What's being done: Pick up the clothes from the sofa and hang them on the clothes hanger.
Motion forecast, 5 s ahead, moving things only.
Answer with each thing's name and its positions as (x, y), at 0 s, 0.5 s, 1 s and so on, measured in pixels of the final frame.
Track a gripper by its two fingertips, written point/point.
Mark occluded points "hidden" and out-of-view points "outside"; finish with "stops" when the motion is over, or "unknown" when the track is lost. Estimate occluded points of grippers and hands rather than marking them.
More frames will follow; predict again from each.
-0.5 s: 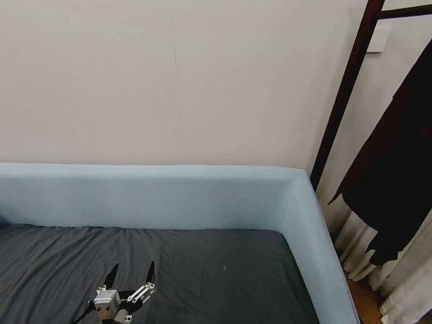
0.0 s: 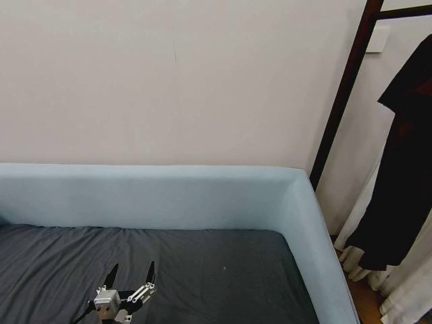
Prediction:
dark red shirt: (402, 165) (403, 170) (403, 174) (404, 179) (393, 150) (381, 120) (374, 109) (374, 109) (379, 117) (379, 119) (379, 120)
yellow clothes hanger: hidden hidden hidden hidden hidden (412, 61) (404, 46) (404, 43) (409, 46) stops
robot's right gripper: outside outside outside outside outside (423, 95)/(421, 95) (408, 72)/(405, 72) (418, 65)/(415, 65) (419, 71)/(416, 71) (425, 74)/(422, 74) (424, 69)/(421, 68)

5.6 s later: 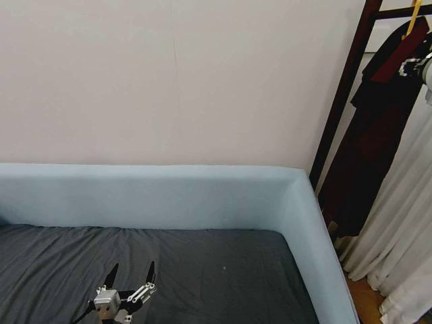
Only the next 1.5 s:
dark red shirt: (377, 120) (365, 125) (371, 118) (368, 122)
robot's right gripper: (431, 65)/(409, 65) outside/(393, 47) (393, 92)/(352, 96) (389, 202)/(352, 203)

